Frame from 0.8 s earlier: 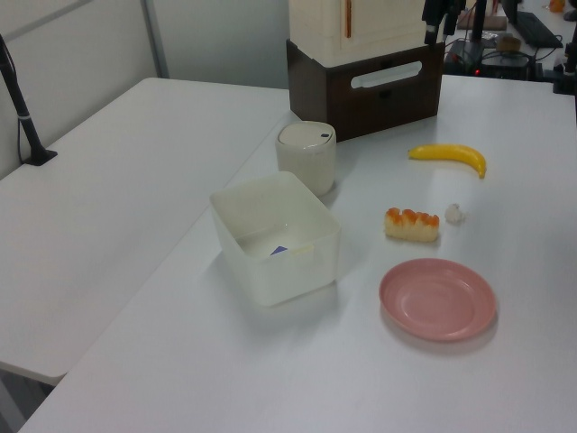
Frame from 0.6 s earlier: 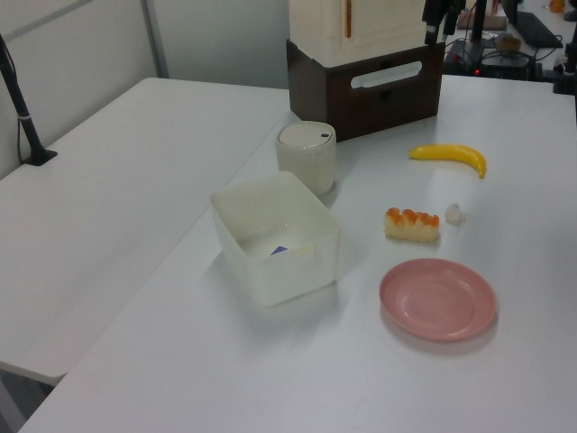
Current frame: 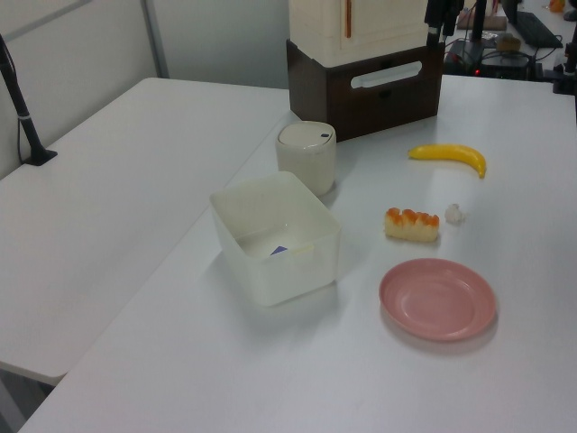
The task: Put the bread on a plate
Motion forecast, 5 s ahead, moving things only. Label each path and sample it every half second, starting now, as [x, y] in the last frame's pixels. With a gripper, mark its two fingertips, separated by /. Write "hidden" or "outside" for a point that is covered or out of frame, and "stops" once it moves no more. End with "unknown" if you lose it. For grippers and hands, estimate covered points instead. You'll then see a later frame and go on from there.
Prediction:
gripper: [448, 36]/[433, 46] [452, 38]/[437, 49] [452, 38]/[438, 49] [455, 38]/[441, 50] [462, 38]/[448, 51] [463, 40]/[449, 52] [454, 67]/[449, 83] [440, 107]/[439, 125] [430, 143]/[431, 163] [422, 173]/[424, 197] [423, 196]/[427, 223]

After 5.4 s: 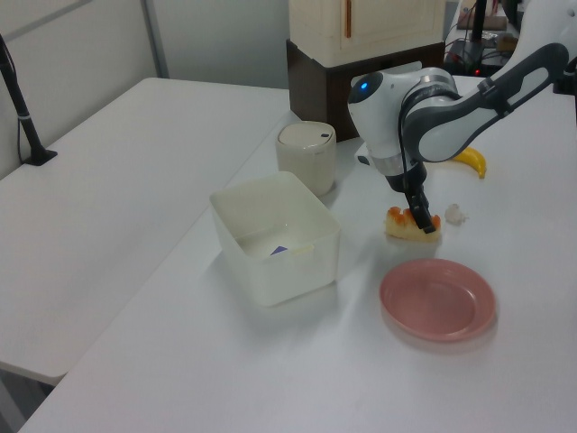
bread roll: [413, 226] [412, 220] [418, 214] [431, 238] [452, 272] [464, 283] stops
gripper: [424, 205]/[430, 229] [428, 217]/[429, 222] [435, 207]/[436, 210] [446, 233]/[448, 237] [459, 259]/[462, 267] [447, 236]/[462, 273] [419, 130]/[410, 155] [438, 56]/[419, 69] [461, 21]/[442, 32] stops

